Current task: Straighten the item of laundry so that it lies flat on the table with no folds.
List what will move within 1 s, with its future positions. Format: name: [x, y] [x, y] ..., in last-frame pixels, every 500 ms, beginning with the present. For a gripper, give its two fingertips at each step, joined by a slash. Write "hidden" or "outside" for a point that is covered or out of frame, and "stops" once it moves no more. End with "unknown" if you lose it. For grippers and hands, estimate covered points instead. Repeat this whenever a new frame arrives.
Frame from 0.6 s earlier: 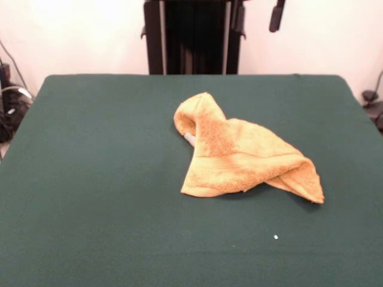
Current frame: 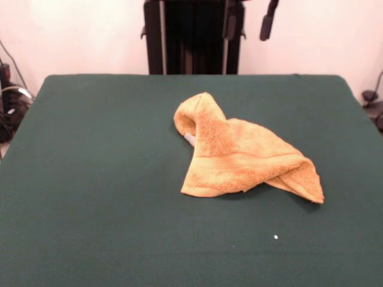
gripper: [262, 37]/[235, 37] [245, 68]/[218, 67] [243, 104]/[216, 105]

